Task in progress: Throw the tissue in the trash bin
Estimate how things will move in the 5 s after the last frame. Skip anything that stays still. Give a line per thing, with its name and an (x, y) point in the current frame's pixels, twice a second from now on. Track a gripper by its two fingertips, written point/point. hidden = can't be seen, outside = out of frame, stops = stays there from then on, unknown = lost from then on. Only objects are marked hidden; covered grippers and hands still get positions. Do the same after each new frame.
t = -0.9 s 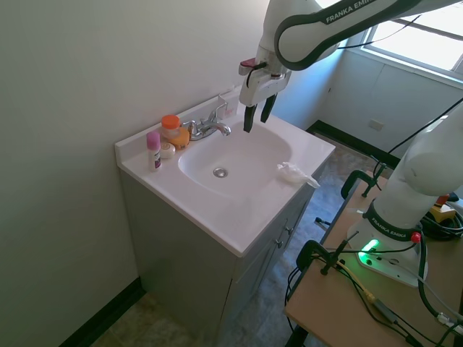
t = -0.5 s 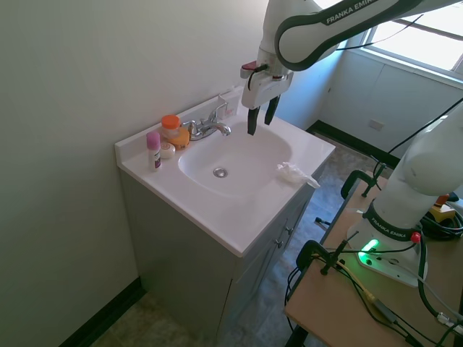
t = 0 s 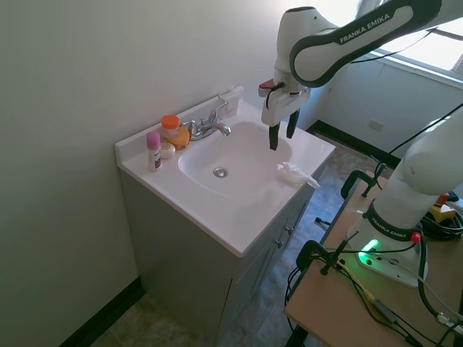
crumpled white tissue: (296, 174) (296, 174) (296, 175) (296, 176) (296, 174) (292, 165) (289, 139) (293, 83) (300, 81) (299, 100) (294, 108)
robot gripper with black fingers: (273, 150)/(289, 138) (282, 162)/(297, 150) (283, 166)/(295, 156) (284, 169)/(293, 162) (284, 170)/(290, 164) (281, 162)/(287, 157) (279, 135)/(284, 131) (287, 77)/(293, 75) (298, 75)/(303, 75) (298, 95)/(302, 95) (294, 103)/(298, 103)

